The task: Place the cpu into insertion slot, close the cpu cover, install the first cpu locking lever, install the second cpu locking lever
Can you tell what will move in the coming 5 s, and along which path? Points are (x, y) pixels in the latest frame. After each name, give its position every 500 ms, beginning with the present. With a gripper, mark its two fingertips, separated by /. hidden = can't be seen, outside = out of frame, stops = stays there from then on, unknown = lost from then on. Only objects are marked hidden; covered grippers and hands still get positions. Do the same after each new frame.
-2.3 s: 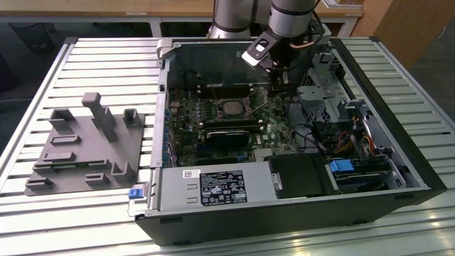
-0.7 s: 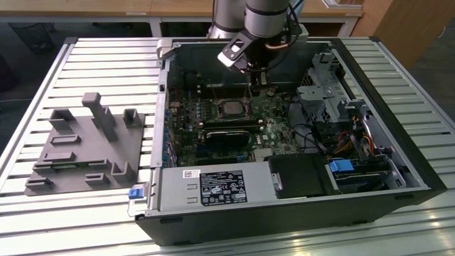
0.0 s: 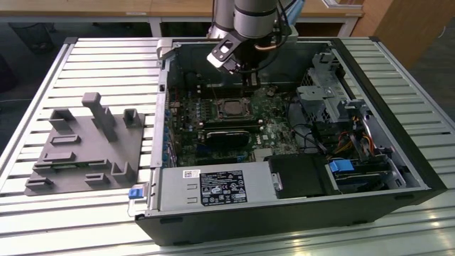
gripper: (247, 102)/(247, 102) (243, 103)/(243, 103) (240, 103)/(240, 103) (239, 103)/(239, 103) (238, 104)/(238, 103) (238, 104)/(238, 103) (238, 104)/(238, 103) (238, 103)/(238, 102) (238, 100)/(238, 99) (239, 96)/(239, 96) (239, 96)/(239, 95)

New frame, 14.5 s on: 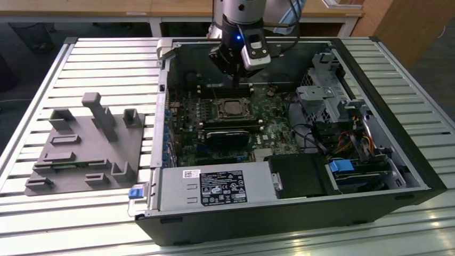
gripper: (236, 94)/(236, 94) (236, 94)/(236, 94) (236, 94)/(236, 94) (237, 94)/(236, 94) (235, 94)/(235, 94) (233, 94)/(232, 94) (231, 94)/(231, 94) (229, 94)/(229, 94) (227, 94)/(226, 94) stops

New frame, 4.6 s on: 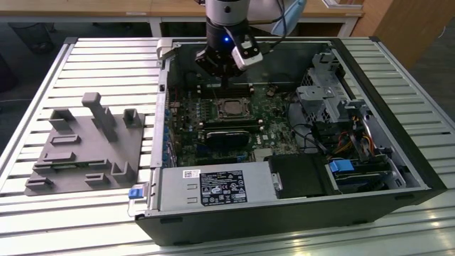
gripper: (225, 94)/(225, 94) (224, 94)/(223, 94) (223, 94)/(222, 94) (222, 94)/(221, 94) (219, 95)/(218, 95) (213, 95)/(213, 95) (210, 95)/(210, 95) (209, 95)/(208, 95) stops

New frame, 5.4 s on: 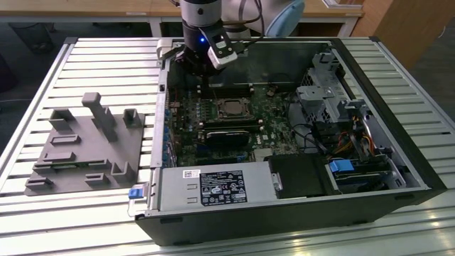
thin metal CPU locking lever: (214, 92) (214, 92) (215, 92) (215, 92) (221, 92) (229, 94) stops
gripper: (207, 93)/(207, 93) (208, 93)/(208, 93) (209, 93)/(208, 93) (211, 93)/(210, 93) (215, 93)/(215, 93) (222, 93)/(222, 93) (227, 92)/(227, 92) (227, 92)/(227, 92) (229, 93)/(228, 93) (230, 94)/(230, 94) (231, 95)/(231, 95)

